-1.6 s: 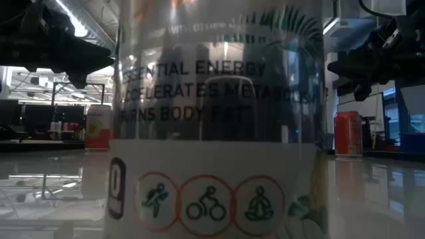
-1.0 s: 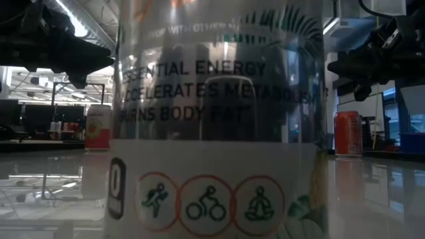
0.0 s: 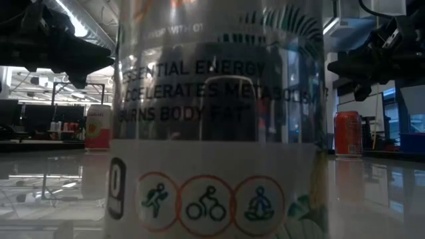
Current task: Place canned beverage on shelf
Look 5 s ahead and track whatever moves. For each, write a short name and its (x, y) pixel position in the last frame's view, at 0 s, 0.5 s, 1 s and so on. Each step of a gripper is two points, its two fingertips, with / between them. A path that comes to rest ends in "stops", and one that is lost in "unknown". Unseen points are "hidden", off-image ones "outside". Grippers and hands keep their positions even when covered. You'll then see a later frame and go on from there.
robot's left gripper: (113, 62)/(110, 55) (103, 6)/outside outside outside outside outside outside (224, 20)/outside (207, 63)/(241, 48) (187, 81)/(224, 75) (188, 103)/(227, 97)
robot's right gripper: (324, 74)/(324, 74) (323, 73)/(323, 73) (321, 74)/(321, 74) (322, 68)/(322, 68) (326, 51)/(324, 57) (332, 38)/(323, 58) (331, 39)/(323, 59) (332, 39)/(323, 58) (332, 46)/(324, 66) (333, 46)/(324, 66) (337, 44)/(327, 64)

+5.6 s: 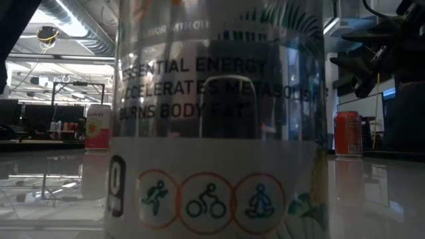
robot's left gripper: (189, 110)/(220, 106) (196, 77)/(224, 69) (183, 13)/(203, 0) (172, 38)/(188, 32) (163, 54)/(179, 49) (163, 57)/(178, 53) (166, 57)/(183, 52) (164, 56)/(186, 48) (149, 32)/(170, 23) (99, 51)/(124, 49) (86, 84)/(113, 85)
robot's right gripper: (336, 46)/(326, 66) (336, 47)/(326, 67) (332, 49)/(324, 69) (329, 59)/(323, 78) (330, 56)/(323, 76) (329, 57)/(323, 76) (329, 58)/(323, 77) (329, 58)/(323, 77) (329, 58)/(323, 77) (328, 58)/(323, 77) (326, 60)/(322, 78)

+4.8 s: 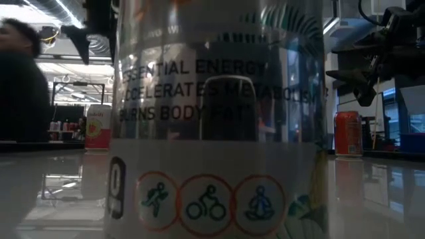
white and pink Spindrift can: (98, 127) (98, 127) (98, 127) (99, 107) (100, 86) hidden hidden hidden hidden hidden hidden
robot's left gripper: (87, 67)/(113, 68) (91, 95)/(117, 96) (85, 112)/(112, 112) (88, 121)/(109, 121) (94, 78)/(112, 75) (123, 14)/(142, 1) (148, 40)/(170, 36) (153, 54)/(175, 52) (154, 54)/(180, 50) stops

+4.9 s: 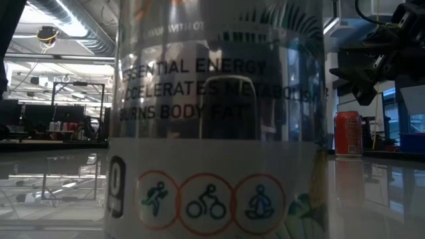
robot's left gripper: (154, 54)/(180, 50) (156, 54)/(181, 50) (155, 51)/(186, 44) (159, 9)/outside outside outside (106, 1)/outside (108, 0)/outside outside stops
robot's right gripper: (334, 58)/(326, 77) (334, 55)/(326, 75) (334, 55)/(326, 75) (336, 48)/(328, 67) (326, 12)/(319, 33) outside/(318, 4) (326, 48)/(336, 52) (327, 83)/(344, 84) (328, 111)/(347, 110) (334, 124)/(352, 120) (337, 118)/(350, 116)

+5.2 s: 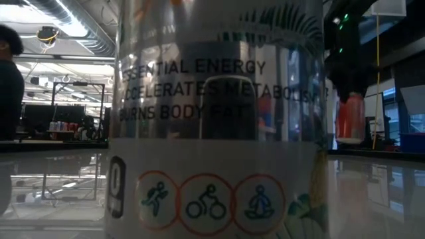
red soda can: (351, 118) (368, 86) (337, 69) hidden hidden hidden hidden hidden hidden hidden hidden
robot's left gripper: outside outside outside outside outside outside outside outside (100, 4)/outside stops
robot's right gripper: (342, 103)/(355, 103) (363, 67)/(370, 75) (332, 44)/(329, 61) (303, 60)/(287, 70) (282, 94)/(262, 94) (278, 88)/(251, 88) (270, 23)/(269, 42) (255, 40)/(269, 57) (242, 66)/(268, 84) (244, 107)/(270, 115) (244, 96)/(260, 103)

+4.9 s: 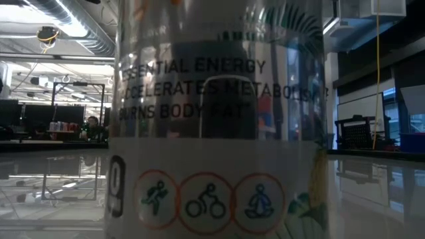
robot's left gripper: (100, 3)/outside (98, 1)/outside (97, 0)/outside (100, 3)/outside (101, 5)/outside (101, 5)/outside (101, 5)/outside (101, 5)/outside (101, 5)/outside (71, 14)/outside (14, 50)/outside
robot's right gripper: (248, 110)/(264, 114) outside/(233, 11) outside/(225, 11) (216, 37)/(221, 45) (211, 54)/(214, 59) (209, 55)/(211, 60) (204, 54)/(208, 60) (210, 61)/(214, 63) (218, 59)/(223, 60) outside/(221, 7) (215, 5)/(225, 28)

